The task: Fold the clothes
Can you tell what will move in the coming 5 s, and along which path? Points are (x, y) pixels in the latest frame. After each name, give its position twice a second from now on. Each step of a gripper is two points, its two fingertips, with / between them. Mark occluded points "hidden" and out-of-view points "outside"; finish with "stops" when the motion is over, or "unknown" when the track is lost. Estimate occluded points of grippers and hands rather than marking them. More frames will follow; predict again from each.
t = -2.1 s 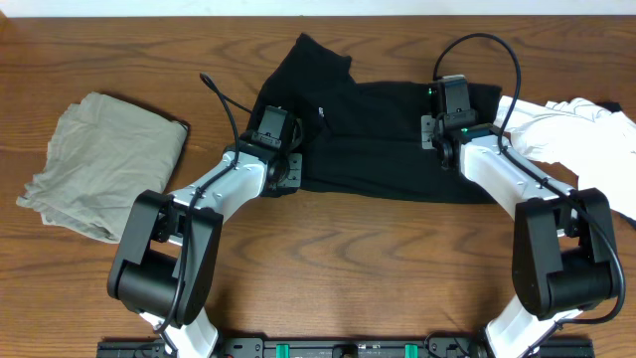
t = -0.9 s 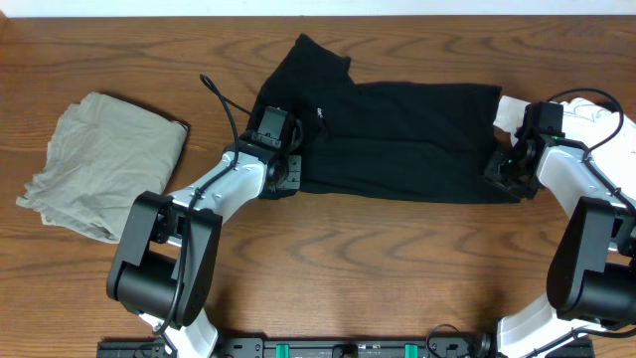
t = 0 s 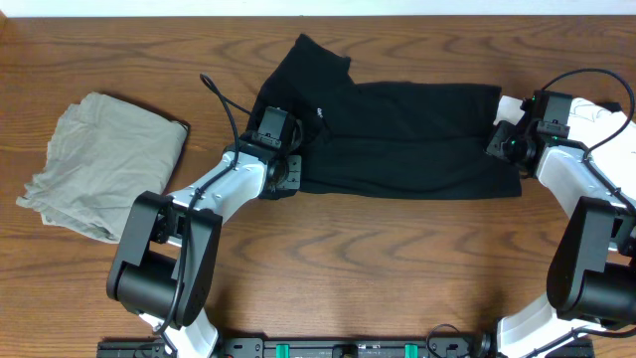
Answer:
black t-shirt: (368, 132) (368, 132) (368, 132) (366, 133) (365, 135) (362, 137) (357, 140) (353, 144) stops
robot's left gripper: (284, 175)/(285, 176) (284, 176)/(285, 176) (283, 176)/(284, 176) (283, 177)/(284, 177) (281, 181)/(282, 181) (278, 190)/(279, 190) (263, 196)/(264, 196) (231, 202)/(232, 201) (222, 205)/(223, 205) (243, 174)/(244, 174) (254, 177)/(254, 177)
robot's right gripper: (490, 139)/(508, 148) (491, 124)/(514, 136) (482, 124)/(506, 136) (483, 127)/(510, 139) (471, 155)/(500, 165) (464, 167)/(492, 177) stops

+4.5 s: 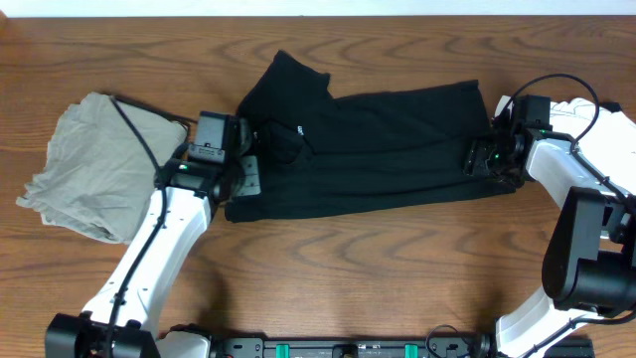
black t-shirt: (350, 147) (350, 146) (349, 145) (346, 147) (342, 151) (348, 159) (363, 173) (369, 179) stops
robot's left gripper: (243, 174)/(244, 174) (254, 177)/(254, 177) (238, 175)/(239, 175) (235, 182)/(236, 182) (225, 195)/(226, 195) (203, 206)/(204, 206) (225, 202)/(226, 201) (253, 198)/(254, 198) (258, 118)/(262, 118) (268, 114)/(272, 114) (268, 115)/(272, 115)
robot's right gripper: (467, 166)/(495, 175) (467, 166)/(495, 175) (467, 166)/(495, 175) (467, 166)/(495, 175) (466, 166)/(495, 175) (467, 169)/(494, 178) (470, 215)/(499, 225) (468, 223)/(497, 234) (478, 141)/(515, 154) (469, 134)/(500, 144) (474, 122)/(503, 132)

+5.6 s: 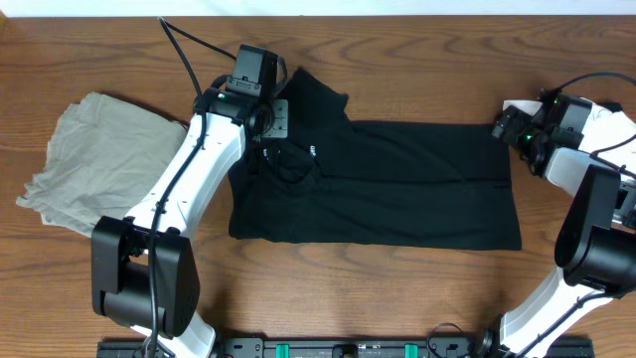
black t-shirt: (369, 178) (369, 178) (369, 178) (369, 178) (369, 178) (369, 178) (369, 178) (369, 178) (367, 177) (368, 189) (370, 202)
robot's left gripper: (267, 118)/(271, 118) (267, 119)/(271, 120) (267, 120)/(271, 120) (267, 120)/(271, 120) (284, 107)/(289, 108) (278, 73)/(310, 79) (283, 78)/(313, 86) (302, 90)/(303, 91) (294, 73)/(294, 73) (266, 120)/(267, 120) (257, 161)/(258, 161)
robot's right gripper: (497, 116)/(525, 132) (484, 120)/(508, 131) (486, 126)/(501, 133) (491, 132)/(491, 132) (491, 133)/(491, 133) (491, 134)/(491, 134) (491, 134)/(491, 134) (491, 133)/(491, 133) (494, 138)/(494, 138) (510, 147)/(510, 147) (518, 174)/(518, 174)

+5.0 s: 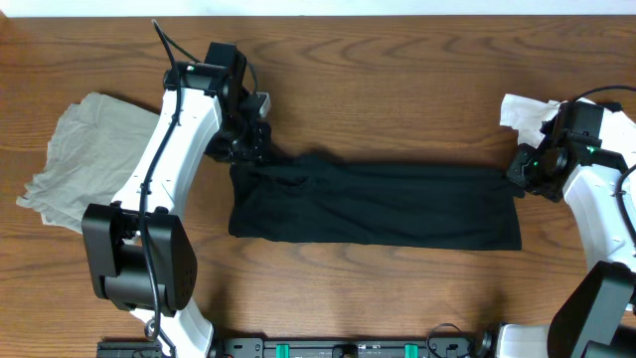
robot's left gripper: (257, 161)/(258, 161) (261, 180)/(262, 180) (256, 219)/(259, 220) (253, 217)/(258, 218) (259, 198)/(260, 198) (258, 200)/(259, 200) (272, 191)/(273, 191) (314, 190)/(315, 190) (288, 214)/(290, 214) (276, 214)/(277, 214) (273, 214)/(274, 214)
robot's right gripper: (518, 174)/(518, 174) (519, 180)/(519, 180) (519, 180)/(519, 180) (519, 180)/(519, 180) (515, 197)/(515, 197) (518, 204)/(539, 216) (507, 191)/(519, 197) (476, 208)/(480, 210) (486, 221)/(492, 224) (486, 219)/(493, 223) (497, 191)/(518, 205)

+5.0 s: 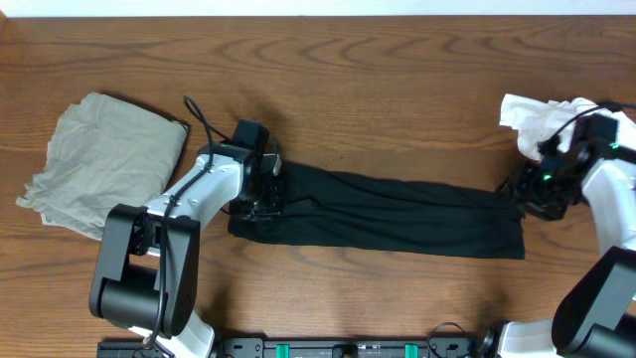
black t-shirt: (370, 213) (367, 213) (367, 213) (364, 213) (381, 211) (382, 210) (369, 209) (354, 209) (348, 209) stops
robot's left gripper: (273, 214)/(274, 214) (268, 214)/(269, 214) (268, 215)/(269, 215) (261, 218)/(261, 218) (249, 204)/(250, 204) (246, 203)/(248, 203) (245, 207)/(247, 207) stops
robot's right gripper: (497, 191)/(518, 205) (496, 209)/(526, 234) (492, 210)/(519, 233) (493, 224)/(493, 225) (519, 208)/(519, 208) (517, 195)/(517, 195) (477, 199)/(477, 199) (419, 196)/(419, 196) (355, 190)/(399, 196) (364, 197)/(400, 201) (366, 223)/(395, 224)

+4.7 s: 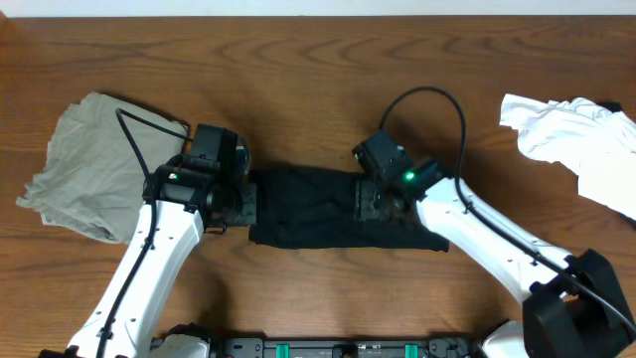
black t-shirt: (348, 209) (347, 209) (347, 210) (346, 210) (347, 210) (348, 211) (343, 211) (304, 204) (290, 197) (310, 199) (323, 200)
robot's left gripper: (245, 210)/(246, 210) (245, 210)/(246, 210) (245, 208)/(247, 208) (244, 207)/(249, 207) (239, 195)/(271, 195) (252, 206)/(280, 206) (280, 211)/(281, 211) (225, 199)/(226, 198) (241, 175)/(242, 174) (319, 199)/(320, 199) (319, 200)/(346, 203)
robot's right gripper: (362, 207)/(394, 209) (372, 229)/(394, 229) (389, 243)/(389, 243) (383, 245)/(398, 244) (395, 218)/(427, 219) (420, 222)/(454, 225) (421, 222)/(454, 225) (450, 214)/(483, 221) (477, 221)/(509, 231) stops

